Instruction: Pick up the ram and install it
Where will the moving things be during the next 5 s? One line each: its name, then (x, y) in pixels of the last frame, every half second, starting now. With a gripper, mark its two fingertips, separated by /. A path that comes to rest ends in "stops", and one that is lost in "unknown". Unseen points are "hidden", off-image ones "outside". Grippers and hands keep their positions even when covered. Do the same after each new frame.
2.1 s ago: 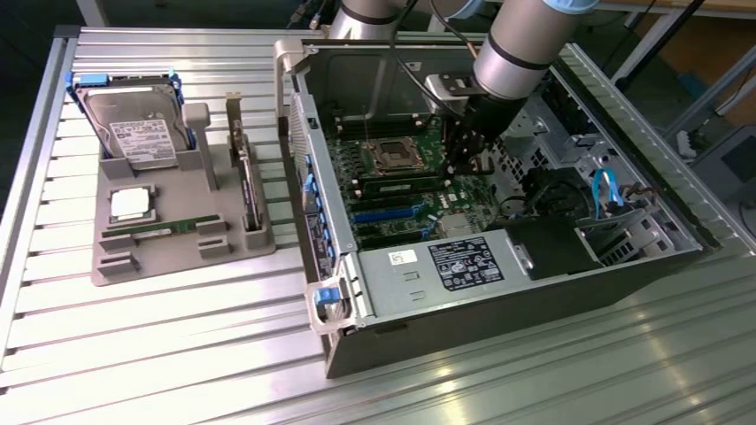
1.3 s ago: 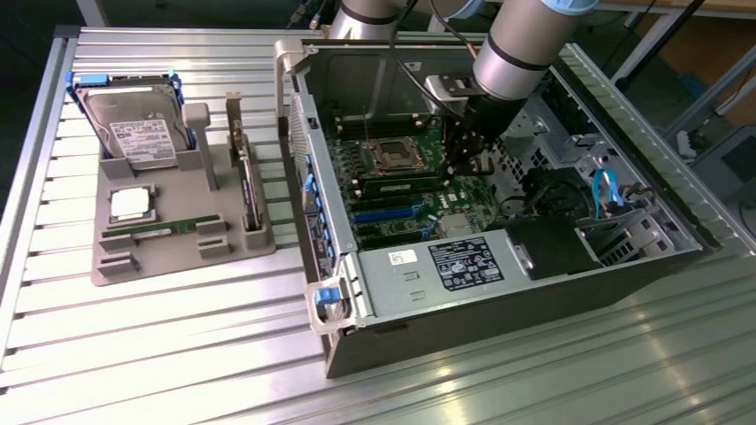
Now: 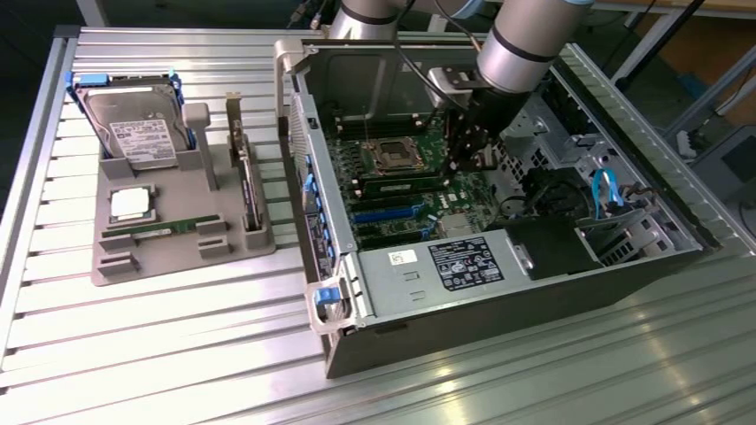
black robot gripper: (444, 174)/(450, 174) (440, 173)/(446, 173) (436, 172)/(442, 172) (430, 171)/(436, 171) (421, 172)/(426, 172) (410, 173)/(416, 173) (402, 174)/(408, 174) (396, 174)/(402, 174) (391, 175)/(397, 175) stops

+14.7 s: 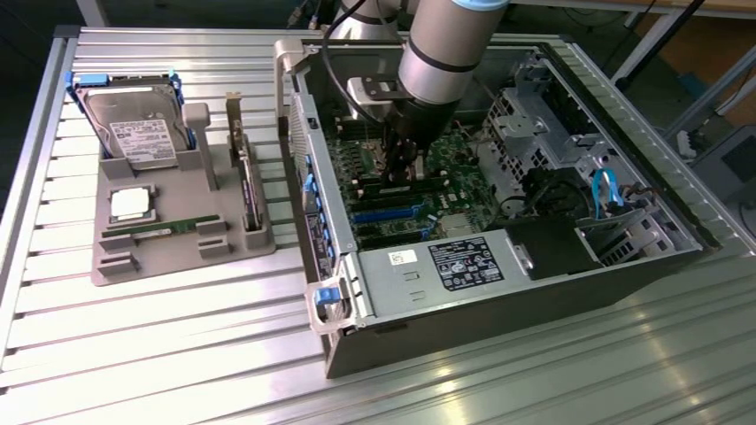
black robot gripper: (387, 183)/(393, 183) (387, 183)/(393, 183) (389, 179)/(395, 179) (391, 172)/(397, 172) (393, 165)/(399, 165) (396, 157)/(402, 157) (398, 149)/(404, 149) (400, 143)/(406, 143) (402, 139)/(408, 139) stops

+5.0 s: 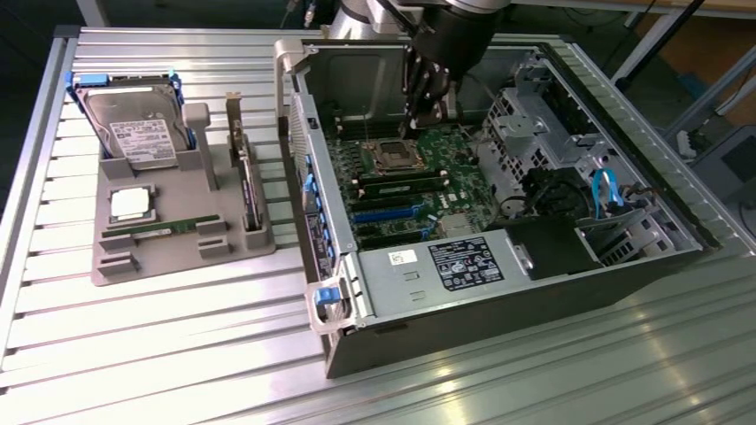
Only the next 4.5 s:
black robot gripper: (404, 135)/(410, 135) (411, 134)/(417, 134) (416, 133)/(422, 133) (420, 133)/(426, 133) (424, 133)/(430, 133) stops

